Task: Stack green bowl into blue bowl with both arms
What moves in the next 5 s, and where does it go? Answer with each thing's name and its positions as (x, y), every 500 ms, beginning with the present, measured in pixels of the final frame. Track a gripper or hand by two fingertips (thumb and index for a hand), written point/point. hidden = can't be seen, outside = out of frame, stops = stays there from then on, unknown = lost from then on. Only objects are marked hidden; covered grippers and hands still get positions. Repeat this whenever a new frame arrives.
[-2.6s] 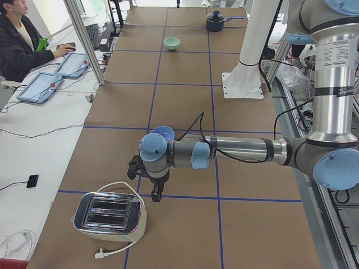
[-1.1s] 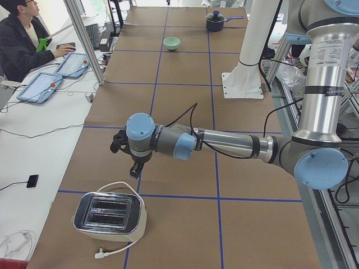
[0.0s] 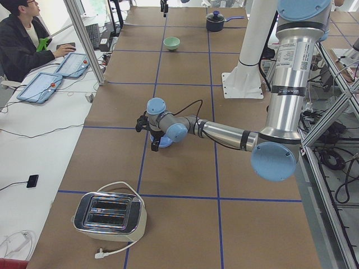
blue bowl: (162, 138) (161, 138) (161, 131) (160, 111) (160, 92) (168, 83) (174, 77) (174, 77) (175, 77) stops
human hand on the left: (70, 48)/(76, 48) (70, 48)/(76, 48) (72, 46)/(78, 46) (82, 40)/(88, 40) (91, 34)/(96, 33) (88, 30)/(92, 29) (76, 26)/(79, 26) (46, 23)/(46, 23) (18, 20)/(15, 21) (16, 19)/(13, 19) (16, 18)/(12, 18)
robot's left gripper: (156, 150)/(161, 137) (156, 149)/(159, 142) (157, 143)/(157, 142) (154, 122)/(154, 122) (160, 98)/(160, 97) (169, 88)/(169, 87) (173, 84)/(173, 84) (173, 85)/(173, 84) (173, 84)/(173, 84) (175, 86)/(175, 85) (177, 85)/(177, 84)

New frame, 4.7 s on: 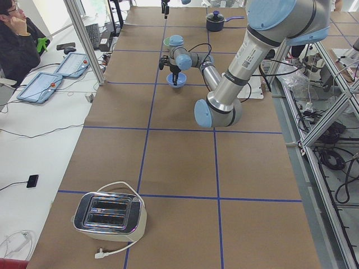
robot's left gripper: (175, 86)/(175, 85) (177, 84)/(177, 84) (176, 84)/(176, 84) (172, 83)/(174, 78) (156, 95)/(160, 85) (134, 120)/(142, 109) (132, 167)/(142, 152) (142, 200)/(152, 181) (144, 202)/(154, 183) stops
robot's right gripper: (166, 21)/(163, 16) (166, 21)/(163, 16) (165, 21)/(163, 16) (166, 21)/(163, 16) (166, 21)/(163, 16) (167, 21)/(165, 16) (168, 21)/(166, 17) (170, 24)/(168, 20) (171, 37)/(169, 32) (173, 44)/(171, 39) (173, 42)/(172, 42)

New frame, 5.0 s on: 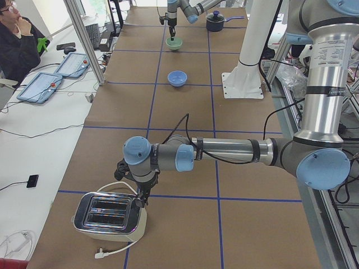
green bowl: (174, 43) (172, 40) (171, 49) (169, 59) (171, 66) (176, 72) (176, 74) stops
human hand on the left: (17, 20)/(18, 17) (17, 21)/(18, 18) (17, 22)/(18, 18) (16, 22)/(18, 18) (17, 22)/(18, 18) (17, 22)/(18, 18) (20, 22)/(23, 17) (24, 21)/(29, 16) (26, 21)/(36, 17) (28, 21)/(38, 19) (29, 22)/(34, 19)
robot's left gripper: (146, 203)/(155, 184) (146, 203)/(155, 183) (146, 203)/(155, 183) (147, 204)/(157, 184) (149, 205)/(158, 185) (149, 205)/(158, 186) (149, 205)/(158, 186) (149, 205)/(158, 186) (149, 205)/(158, 186) (148, 196)/(157, 177) (156, 191)/(163, 171)
robot's right gripper: (173, 42)/(172, 42) (171, 39)/(171, 39) (166, 42)/(166, 42) (168, 58)/(169, 58) (175, 68)/(175, 68) (178, 70)/(178, 70) (178, 72)/(179, 71) (177, 72)/(178, 69) (169, 61)/(171, 55) (160, 38)/(160, 32) (159, 22)/(158, 16)

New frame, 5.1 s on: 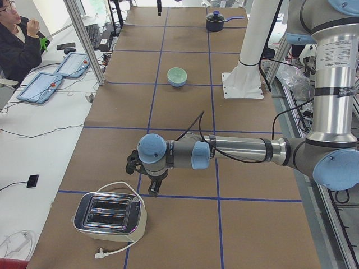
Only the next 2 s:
robot's right gripper: (160, 18)/(159, 13) (171, 8)/(170, 3) (177, 7)/(177, 2) stops

